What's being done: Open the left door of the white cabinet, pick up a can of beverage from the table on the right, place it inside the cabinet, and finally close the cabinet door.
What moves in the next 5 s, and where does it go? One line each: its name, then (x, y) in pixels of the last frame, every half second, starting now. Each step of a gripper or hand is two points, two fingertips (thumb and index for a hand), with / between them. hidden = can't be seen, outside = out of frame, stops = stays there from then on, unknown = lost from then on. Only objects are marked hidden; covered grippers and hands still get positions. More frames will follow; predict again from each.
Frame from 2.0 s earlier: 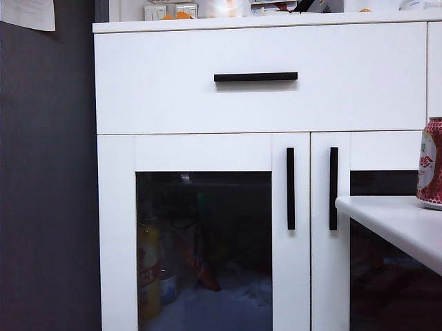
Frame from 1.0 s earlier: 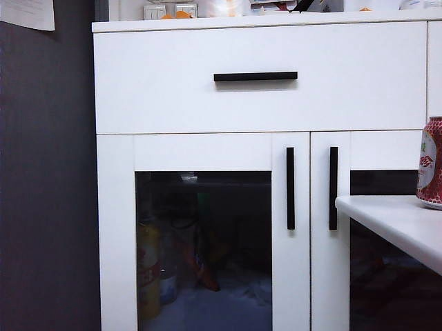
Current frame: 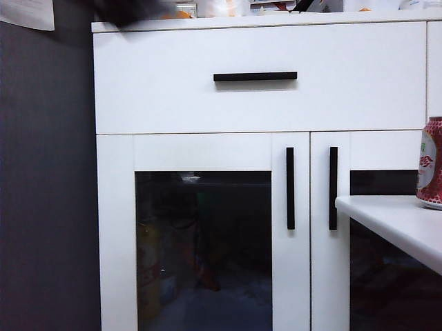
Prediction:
robot's left gripper: outside (260, 94)/(310, 75) (276, 138)/(327, 129) (280, 159)/(329, 154) (270, 165)/(318, 160) (275, 162)/(322, 155) (294, 160)/(301, 159) (298, 161)/(302, 161) stops

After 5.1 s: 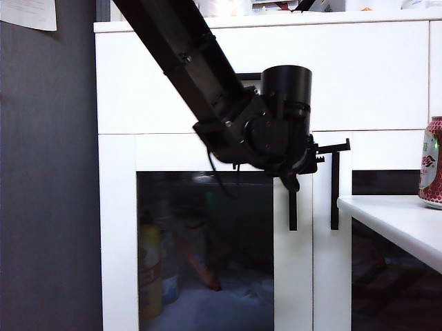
white cabinet door with glass panel: (207, 234) (206, 236) (203, 240) (200, 242) (198, 243) (198, 243) (189, 245) (160, 247) (83, 247) (45, 246) (43, 246)
robot's left gripper: (298, 163)/(302, 163) (294, 168)/(298, 168) (269, 175)/(274, 174) (256, 170)/(261, 170) (251, 165)/(256, 164) (249, 164)/(254, 163) (230, 158)/(235, 158) (163, 55)/(165, 55) outside stops
robot's right gripper: outside outside outside (366, 44)/(416, 67) (285, 97)/(320, 119) (292, 148)/(294, 149) (247, 151)/(248, 152) (194, 125)/(195, 127) (93, 130)/(95, 133) (7, 112)/(10, 115) (108, 90)/(110, 93)

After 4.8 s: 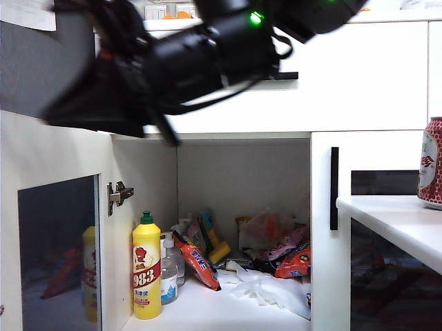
white cabinet door with glass panel: (41, 246) (46, 246) (50, 246) stops
robot's right gripper: (24, 109)/(27, 112) outside outside (439, 51)/outside (422, 118)/outside (418, 133)/outside (417, 141)/outside (417, 157)/outside (414, 137)/outside (419, 138)/outside (419, 137)/outside

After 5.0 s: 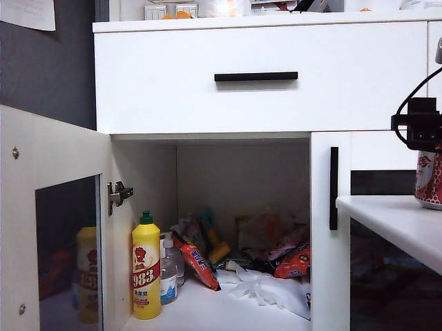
red beverage can: (436, 164) (356, 98) (300, 168) (273, 207) (252, 239) (237, 224) (234, 242) (226, 246) (232, 247) (235, 258) (243, 244)
human hand: outside outside outside outside outside outside (318, 231)/(407, 172) (249, 252)/(354, 199) (266, 252)/(357, 208) (290, 261)/(389, 220) (292, 230)/(381, 196)
robot's left gripper: outside outside outside (42, 6)/(43, 5) (26, 49)/(27, 49) outside outside outside outside outside outside
robot's right gripper: (419, 137)/outside (341, 72)/(382, 79) (262, 124)/(295, 128) (236, 180)/(265, 179) (233, 217)/(258, 215) (216, 202)/(238, 201) (220, 229)/(241, 227) (203, 236)/(224, 236) (212, 231)/(233, 227) (216, 245)/(238, 244) (221, 226)/(242, 223)

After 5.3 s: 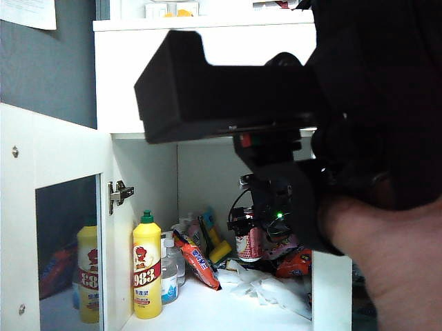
red beverage can: (248, 235) (265, 226) (245, 233) (244, 234) (246, 235) (248, 235) (248, 235) (250, 268) (253, 282) stops
human hand: (294, 210)/(376, 181) (338, 184)/(408, 159) (287, 207)/(373, 180) (280, 210)/(365, 187) (278, 210)/(360, 192) (276, 210)/(356, 197) (274, 209)/(358, 197) (270, 207)/(362, 197) (301, 241)/(390, 205) (338, 283)/(421, 214) outside
robot's right gripper: (231, 221)/(253, 217) (263, 215)/(288, 214) (233, 216)/(255, 215) (233, 220)/(255, 218) (233, 220)/(255, 218) (232, 220)/(256, 218) (231, 220)/(257, 218) (229, 212)/(258, 209) (229, 216)/(257, 214) (224, 245)/(253, 247) (221, 255)/(250, 262)

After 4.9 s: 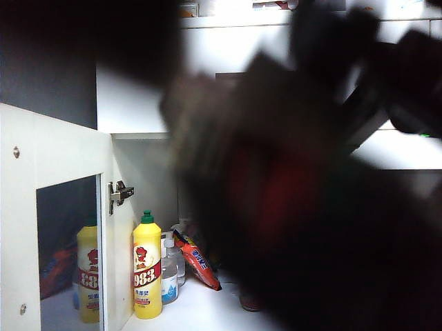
robot's right gripper: (221, 261)/(251, 267) (225, 257)/(253, 265) (225, 253)/(252, 278) (231, 263)/(258, 290) (215, 254)/(239, 279) (214, 279)/(245, 283) (198, 205)/(228, 194) outside outside stops

